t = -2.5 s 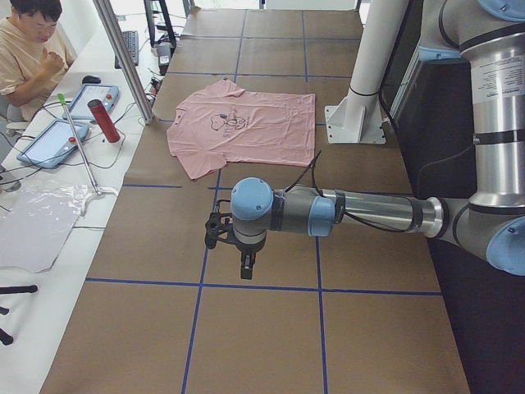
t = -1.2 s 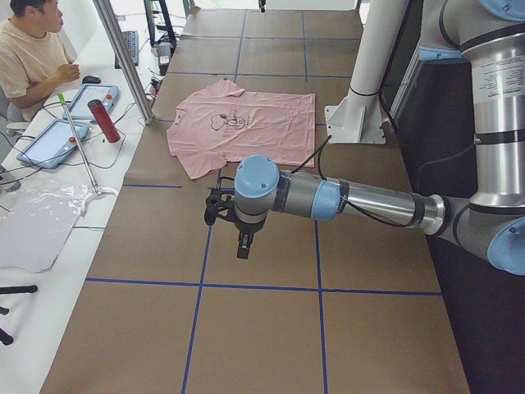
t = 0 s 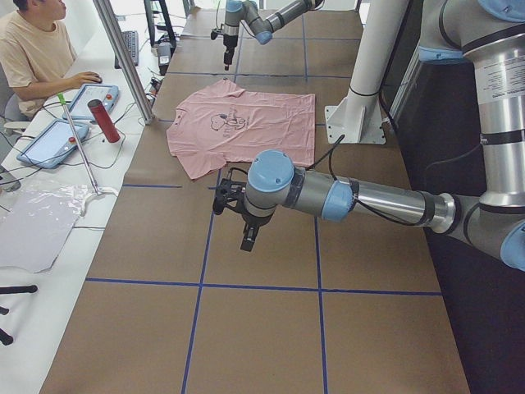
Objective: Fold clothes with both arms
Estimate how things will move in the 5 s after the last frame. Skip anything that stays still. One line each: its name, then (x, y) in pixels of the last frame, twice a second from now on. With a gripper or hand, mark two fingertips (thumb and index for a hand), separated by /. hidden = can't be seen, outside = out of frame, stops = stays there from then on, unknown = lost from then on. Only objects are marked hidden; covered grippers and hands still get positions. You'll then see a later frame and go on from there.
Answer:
hand on the right: outside outside outside outside outside outside (53, 58)/(48, 63) (72, 47)/(74, 47) (97, 38)/(105, 35) (115, 37)/(126, 36) (123, 37)/(135, 37)
robot's left gripper: (246, 245)/(254, 216) (247, 245)/(255, 217) (247, 245)/(255, 217) (247, 245)/(255, 217) (247, 246)/(255, 217) (248, 246)/(256, 217) (249, 246)/(257, 217) (250, 244)/(258, 215) (235, 218)/(243, 191) (208, 190)/(213, 166) (195, 175)/(197, 155)
robot's right gripper: (227, 71)/(230, 66) (223, 80)/(227, 75) (223, 80)/(227, 75) (224, 81)/(227, 76) (225, 81)/(227, 78) (224, 82)/(224, 81) (219, 90)/(220, 90) (213, 100)/(214, 100) (210, 101)/(213, 97) (224, 90)/(228, 83) (234, 71)/(237, 66)

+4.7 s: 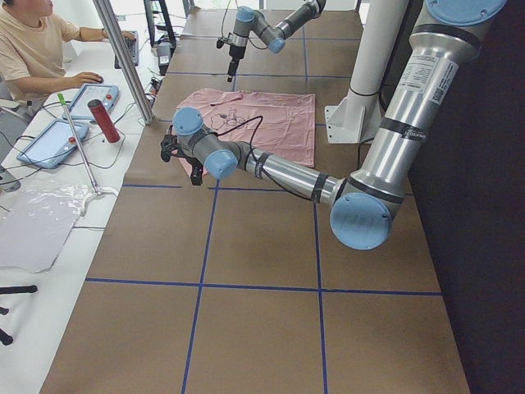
hand on the right: (123, 37)/(135, 37) (123, 37)/(135, 38) (122, 38)/(135, 38) (122, 38)/(135, 39) (122, 38)/(135, 39) (122, 38)/(135, 39) (122, 38)/(134, 39) (121, 38)/(132, 39) (115, 38)/(125, 38) (109, 38)/(118, 38) (107, 39)/(115, 38)
robot's left gripper: (200, 182)/(204, 160) (196, 174)/(198, 155) (195, 177)/(197, 162) (194, 181)/(195, 168) (193, 182)/(194, 172) (193, 179)/(194, 174) (195, 158)/(195, 158) (208, 136)/(208, 136) (203, 133)/(203, 133) (200, 132)/(200, 128) (215, 127)/(214, 113)
robot's right gripper: (230, 82)/(233, 76) (236, 67)/(240, 62) (239, 64)/(243, 59) (240, 64)/(244, 59) (240, 64)/(245, 59) (240, 64)/(244, 60) (240, 65)/(244, 61) (240, 68)/(243, 63) (239, 69)/(242, 65) (239, 68)/(242, 66) (241, 72)/(245, 70)

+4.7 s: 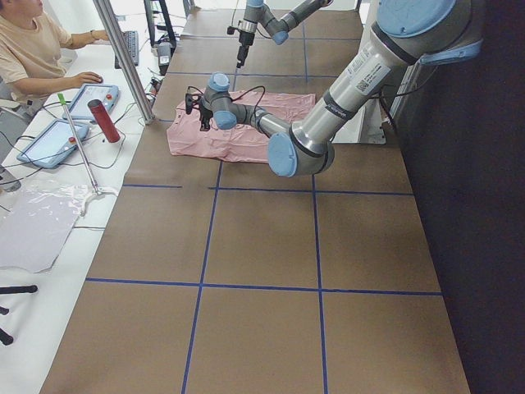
robot's left gripper: (203, 131)/(202, 122) (223, 125)/(223, 110) (231, 126)/(230, 111) (231, 126)/(230, 112) (231, 127)/(231, 112) (231, 126)/(231, 111) (231, 126)/(231, 111) (231, 127)/(231, 112) (231, 126)/(231, 111) (244, 124)/(241, 108) (283, 140)/(279, 126)
robot's right gripper: (239, 69)/(242, 67) (251, 76)/(256, 75) (282, 91)/(287, 88) (301, 96)/(307, 91) (308, 97)/(314, 93) (310, 97)/(315, 92) (312, 97)/(316, 94) (314, 98)/(318, 95) (315, 96)/(315, 96) (314, 92)/(315, 92) (315, 92)/(315, 92)

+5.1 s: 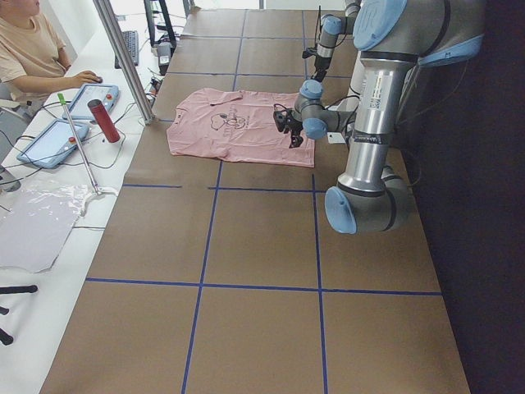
pink T-shirt: (243, 126) (243, 126) (243, 126) (243, 126) (243, 126) (243, 126) (244, 126) (248, 125) (248, 124) (236, 125) (228, 125)
robot's left gripper: (291, 148)/(286, 135) (307, 167)/(300, 154) (312, 169)/(305, 158) (313, 169)/(307, 159) (313, 168)/(309, 161) (312, 166)/(311, 164) (316, 157)/(315, 156) (328, 142)/(328, 141) (308, 132)/(308, 132) (267, 127)/(267, 127) (229, 134)/(228, 134)
robot's right gripper: (315, 92)/(315, 92) (315, 92)/(315, 92) (315, 92)/(315, 92) (315, 92)/(316, 92) (315, 92)/(316, 92) (316, 92)/(316, 92) (316, 89)/(316, 89) (319, 79)/(319, 79) (296, 74)/(296, 74) (257, 76)/(257, 76) (231, 72)/(231, 72)

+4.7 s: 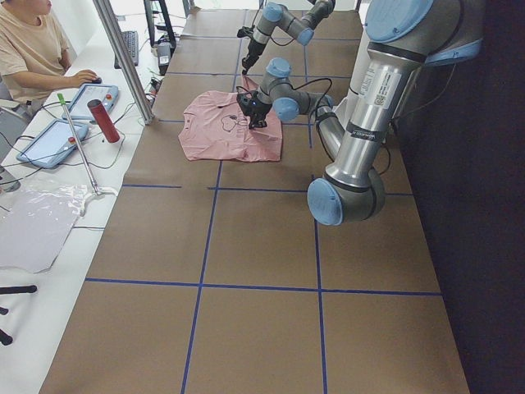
hand on the left: (89, 81)/(98, 79) (100, 66)/(109, 63) (105, 62)/(115, 59) (107, 65)/(117, 62) (108, 68)/(118, 65) (103, 73)/(112, 71) (97, 79)/(106, 77) (94, 82)/(102, 80) stops
robot's left gripper: (250, 128)/(249, 128) (218, 136)/(218, 136) (204, 138)/(204, 138) (198, 148)/(198, 147) (195, 149)/(195, 149) (195, 150)/(195, 150) (195, 153)/(194, 152) (190, 148)/(188, 140) (189, 139)/(187, 132) (192, 147)/(189, 140) (193, 152)/(190, 144)
robot's right gripper: (244, 74)/(244, 74) (222, 73)/(222, 73) (212, 81)/(212, 81) (206, 84)/(206, 84) (204, 83)/(204, 83) (205, 86)/(205, 86) (207, 88)/(208, 88) (205, 87)/(208, 84) (217, 80)/(220, 78) (241, 85)/(245, 82) (251, 89)/(257, 85)

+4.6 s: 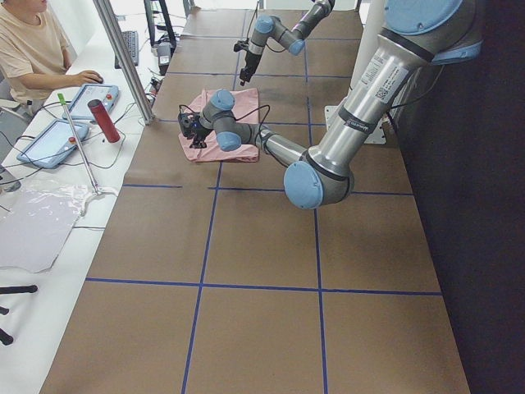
pink T-shirt: (221, 126) (221, 126) (221, 126) (225, 124) (242, 116) (262, 108) (285, 102) stops
hand on the left: (94, 82)/(103, 80) (94, 82)/(104, 80) (94, 81)/(104, 80) (94, 81)/(104, 80) (94, 81)/(104, 80) (94, 81)/(104, 80) (94, 82)/(103, 80) (93, 82)/(102, 80) (92, 82)/(101, 79) (91, 81)/(99, 78) (58, 51)/(64, 47)
robot's left gripper: (192, 148)/(189, 140) (193, 152)/(190, 144) (194, 153)/(192, 145) (194, 151)/(191, 143) (195, 150)/(192, 142) (204, 143)/(201, 135) (224, 133)/(221, 124) (267, 131)/(262, 122) (286, 139)/(279, 130) (290, 141)/(283, 133) (287, 142)/(281, 134)
robot's right gripper: (243, 86)/(248, 83) (253, 90)/(258, 86) (255, 92)/(259, 88) (257, 91)/(258, 91) (268, 86)/(268, 85) (309, 78)/(309, 78) (336, 75)/(337, 75) (310, 73)/(316, 69) (281, 71)/(289, 67) stops

